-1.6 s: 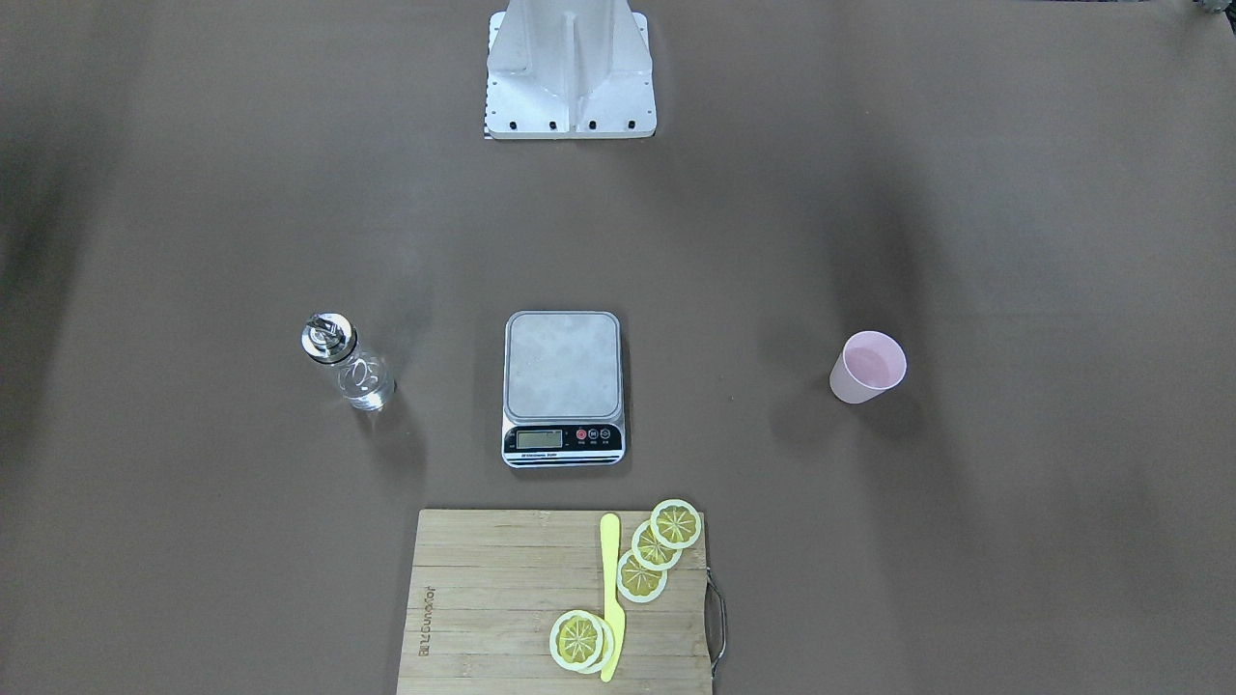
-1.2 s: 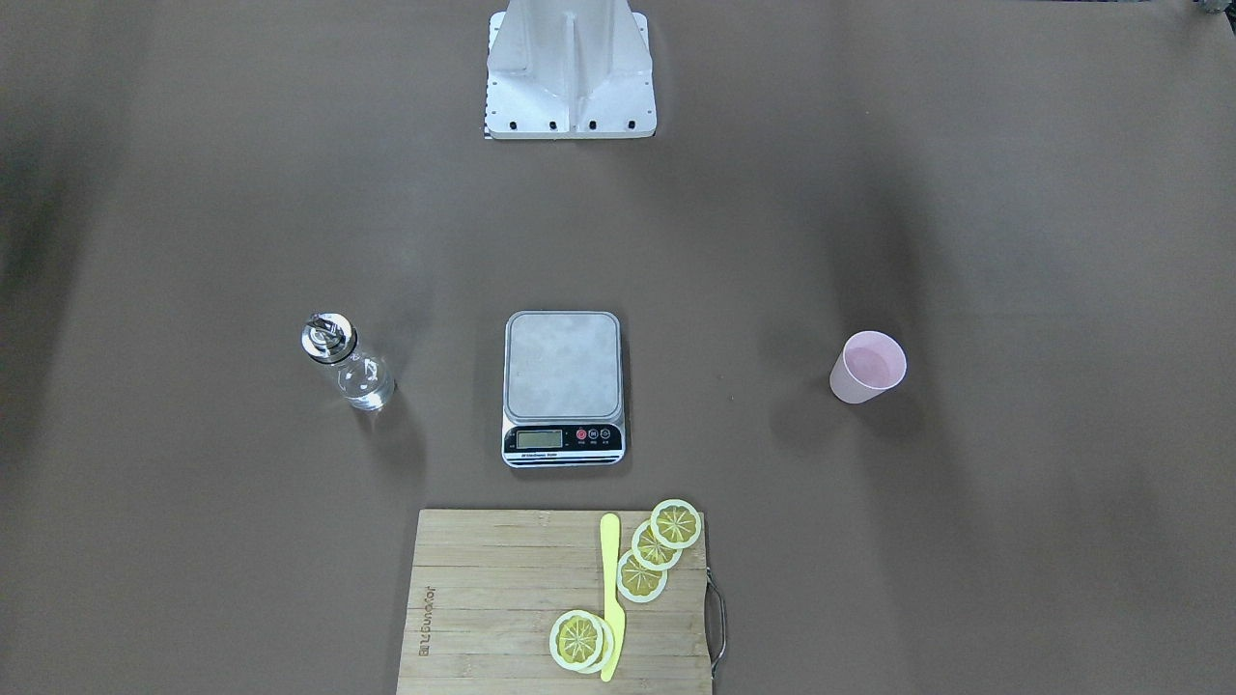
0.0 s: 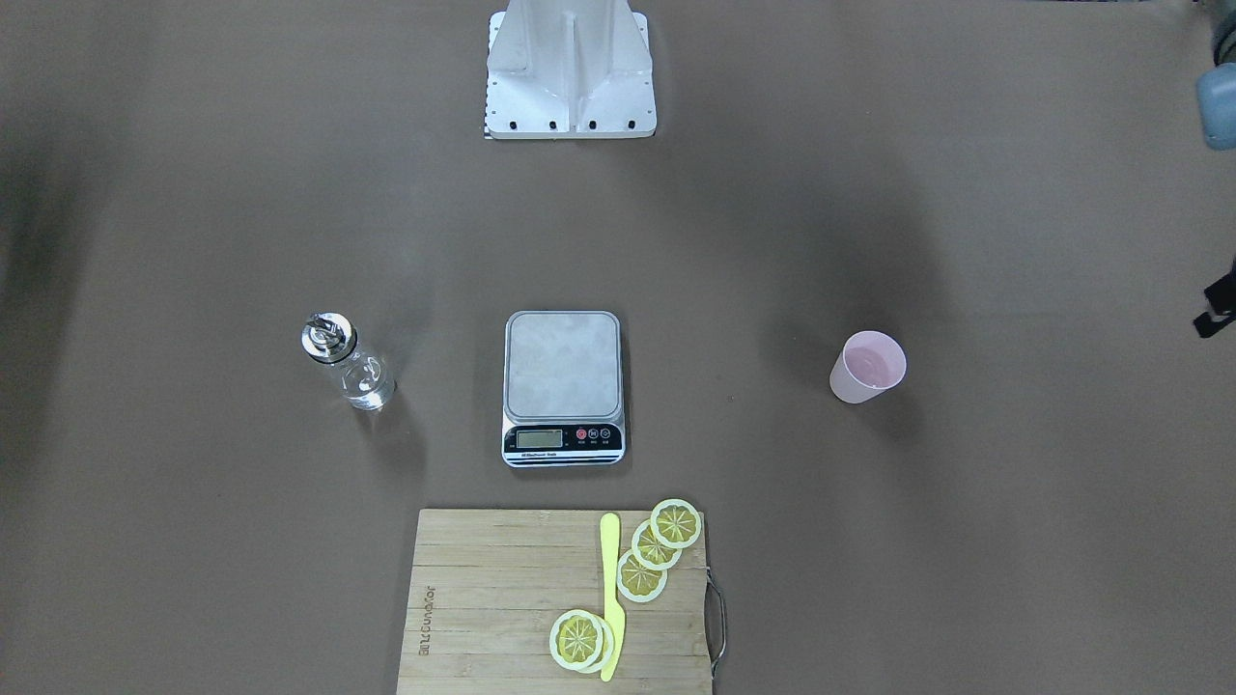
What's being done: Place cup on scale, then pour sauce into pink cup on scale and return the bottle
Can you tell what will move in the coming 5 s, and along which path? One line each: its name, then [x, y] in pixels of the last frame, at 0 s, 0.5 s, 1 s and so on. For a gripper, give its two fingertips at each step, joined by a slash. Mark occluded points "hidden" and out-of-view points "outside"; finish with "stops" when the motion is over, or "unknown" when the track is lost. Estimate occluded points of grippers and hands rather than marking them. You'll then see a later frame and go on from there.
pink plastic cup: [867, 367] [867, 367] [867, 367] [829, 360] [773, 351] [717, 342] [630, 346] [568, 352] stops
robot's left gripper: [1165, 342]/[1088, 342] [959, 351]/[891, 358] [932, 359]/[870, 367] [917, 372]/[880, 377] [883, 362]/[881, 363] [784, 338]/[782, 339] [620, 329]/[618, 330] [600, 342]/[599, 342] [619, 329]/[598, 338] [764, 295]/[694, 314] [886, 300]/[814, 318]
robot's right gripper: outside outside outside outside outside outside outside outside outside outside [62, 221]/outside

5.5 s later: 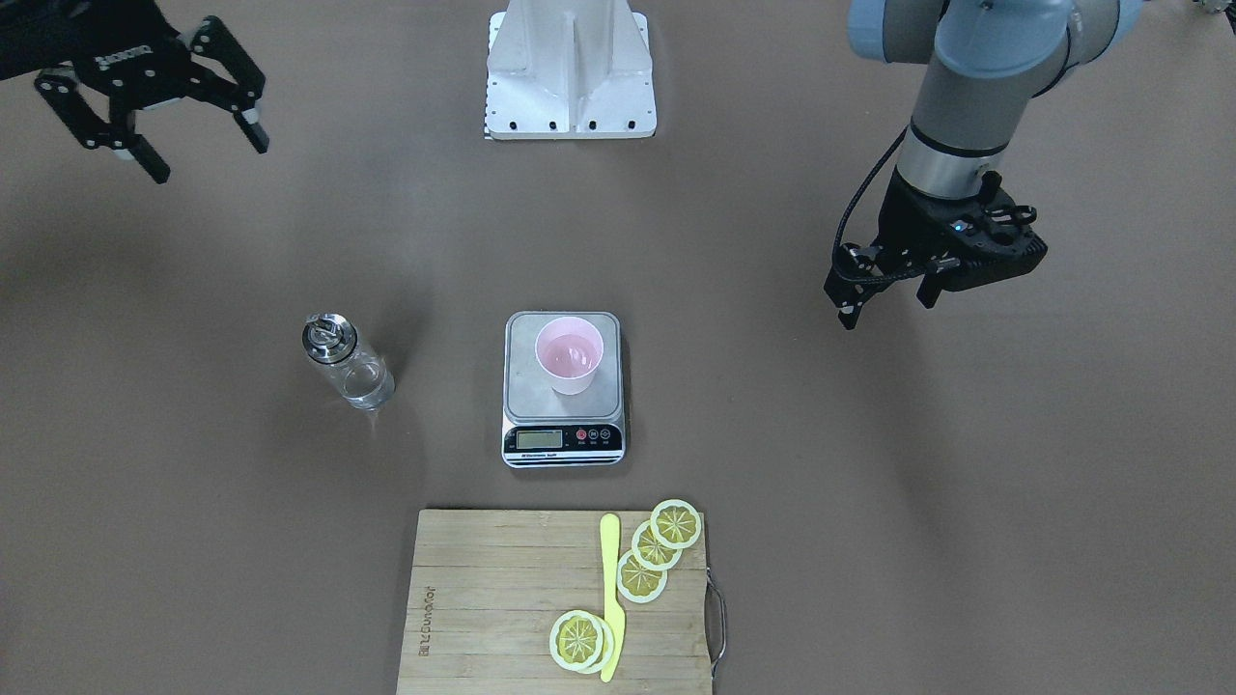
robot's left gripper: [921, 304]/[848, 323] [945, 310]/[871, 328] [947, 312]/[873, 330] [946, 313]/[873, 331] [946, 315]/[872, 333] [945, 318]/[872, 337] stops
robot's right gripper: [261, 150]/[168, 177] [348, 150]/[265, 173] [338, 192]/[263, 214] [358, 261]/[286, 282] [372, 300]/[298, 319] [371, 327]/[295, 346] [378, 342]/[303, 361] [383, 354]/[307, 374] [383, 366]/[311, 384] [384, 370]/[316, 387] [372, 385]/[316, 400]

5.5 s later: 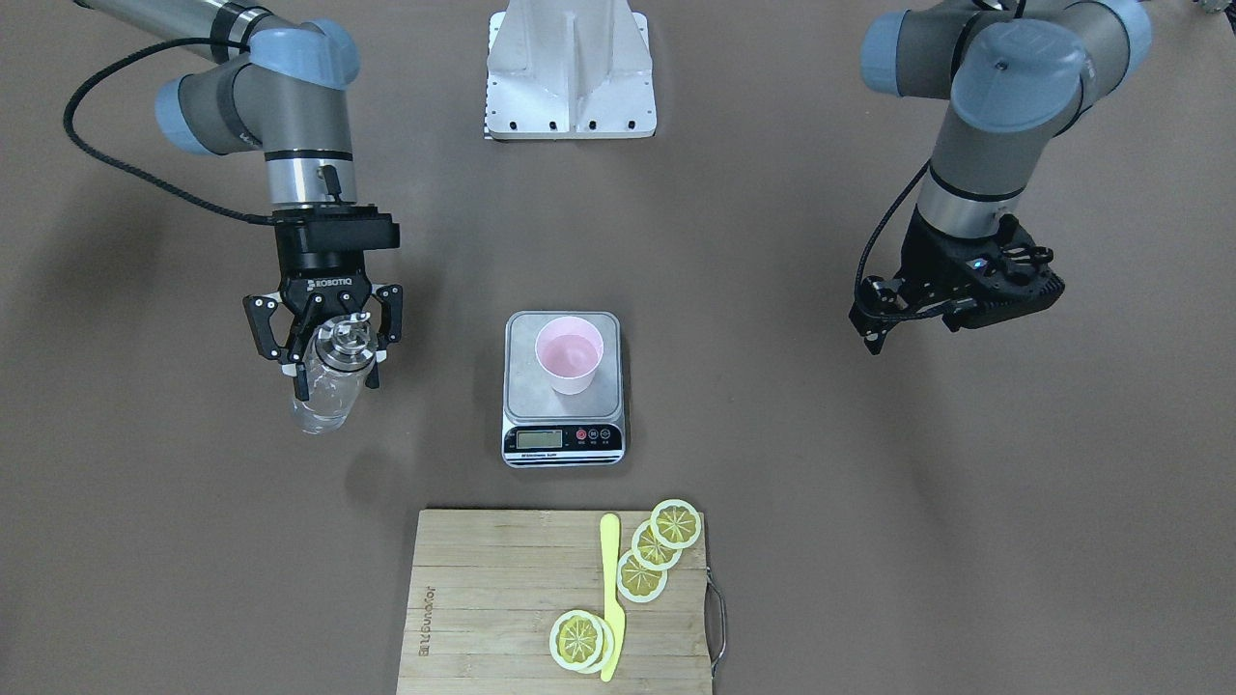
clear glass bottle with metal spout: [334, 375] [364, 353] [387, 339] [389, 342] [392, 345] [394, 347] [384, 351] [336, 369] [289, 387] [251, 401] [232, 406]
robot's left gripper: [946, 328]/[874, 347] [950, 333]/[878, 354] [953, 345]/[882, 366] [954, 353]/[885, 374] [959, 355]/[889, 378] [962, 357]/[893, 379] [960, 357]/[891, 379] [959, 357]/[890, 379] [956, 356]/[887, 378] stops
robot's right gripper: [368, 388]/[307, 399] [411, 362]/[365, 359] [409, 360]/[383, 345] [400, 366]/[388, 340] [405, 372]/[401, 342] [404, 376]/[404, 343] [407, 377]/[403, 345] [419, 391]/[397, 367] [392, 421]/[342, 414] [260, 417]/[183, 425] [199, 417]/[129, 428]

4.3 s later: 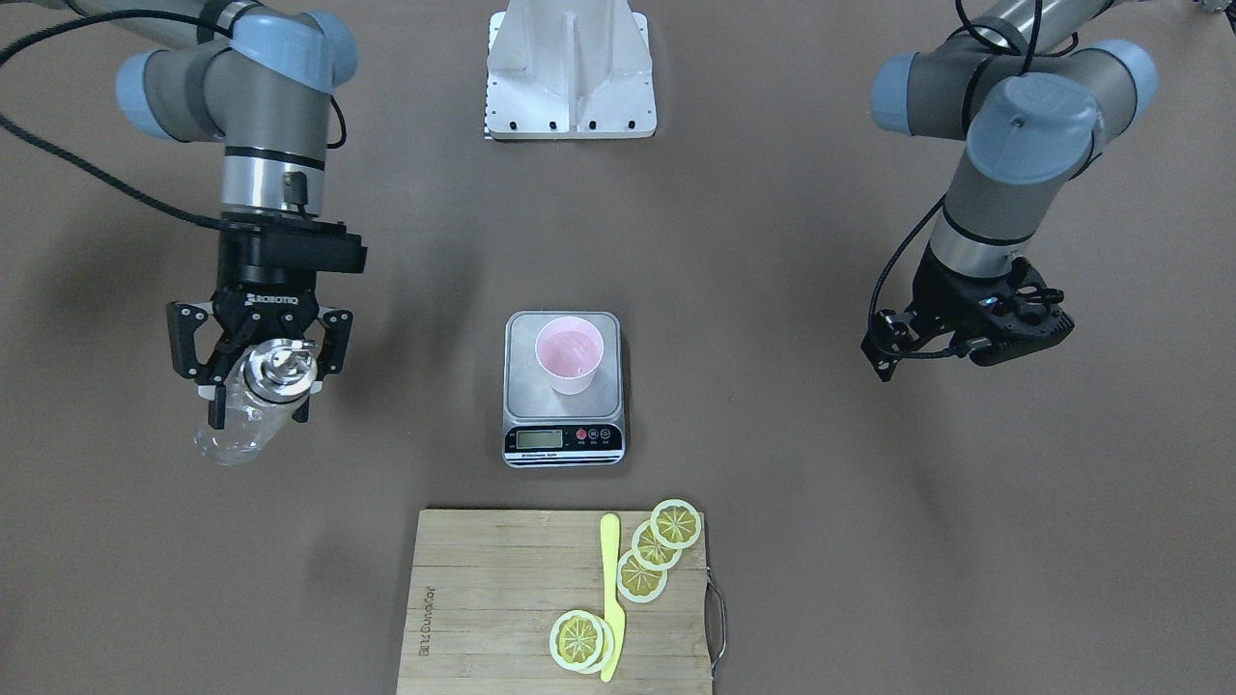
clear glass bottle with metal spout: [257, 400] [238, 404] [220, 409] [216, 410] [235, 407] stops
robot's left gripper: [953, 353]/[883, 374] [953, 351]/[882, 371] [953, 351]/[883, 372] [954, 351]/[884, 372] [955, 351]/[884, 372] [958, 351]/[887, 372] [962, 353]/[892, 373] [976, 356]/[903, 375] [1100, 367]/[1013, 381] outside outside
robot's right gripper: [297, 421]/[225, 426] [208, 414]/[133, 424] [203, 430]/[142, 442] [252, 422]/[195, 436] [266, 424]/[208, 440] [288, 404]/[205, 429] [248, 349]/[167, 375] [205, 308]/[127, 336] [51, 316]/outside outside outside

